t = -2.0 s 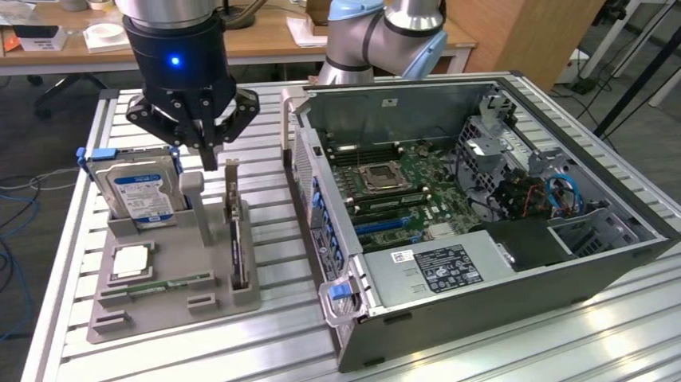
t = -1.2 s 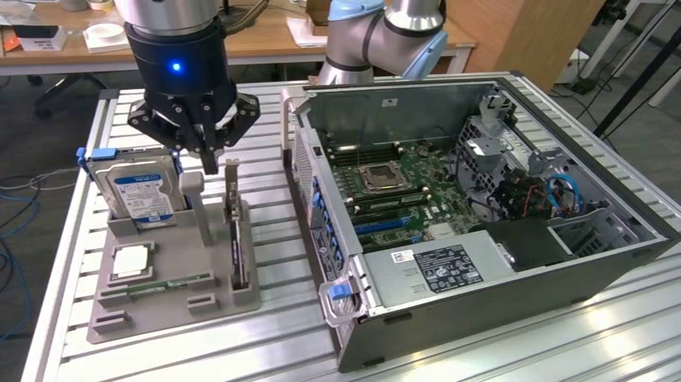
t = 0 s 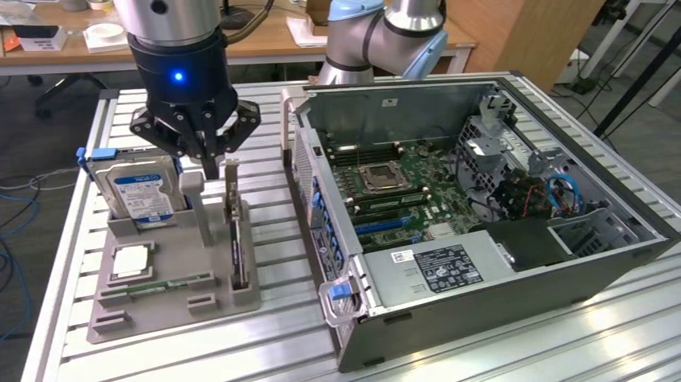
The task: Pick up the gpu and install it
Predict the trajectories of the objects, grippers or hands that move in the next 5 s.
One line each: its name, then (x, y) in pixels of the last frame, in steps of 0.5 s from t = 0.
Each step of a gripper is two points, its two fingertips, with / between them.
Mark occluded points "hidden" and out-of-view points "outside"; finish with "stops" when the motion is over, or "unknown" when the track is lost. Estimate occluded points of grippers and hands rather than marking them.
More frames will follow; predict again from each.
black two-finger gripper: (209, 178)/(216, 177) (210, 180)/(216, 179) (210, 183)/(217, 182) (212, 187)/(218, 186) (217, 191)/(223, 190) (220, 195)/(227, 194) (221, 197)/(228, 196) (222, 200)/(228, 199) (223, 203)/(229, 202) (224, 205)/(230, 204) (224, 208)/(231, 207)

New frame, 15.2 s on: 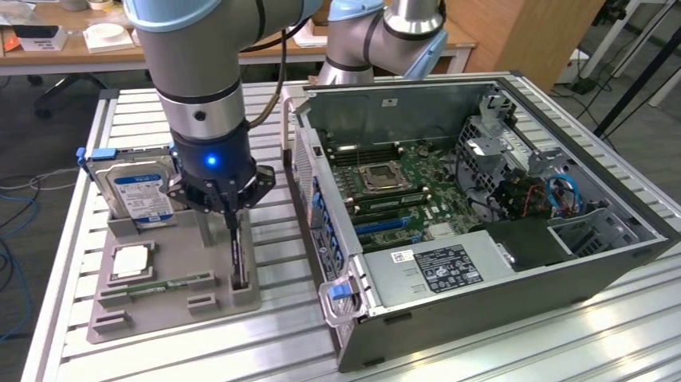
black two-finger gripper: (229, 229)/(235, 228) (229, 229)/(235, 228) (223, 229)/(242, 227) (219, 230)/(246, 226) (217, 231)/(248, 226) (217, 234)/(248, 229) (218, 237)/(249, 232) (218, 240)/(249, 235) (218, 242)/(249, 238) stops

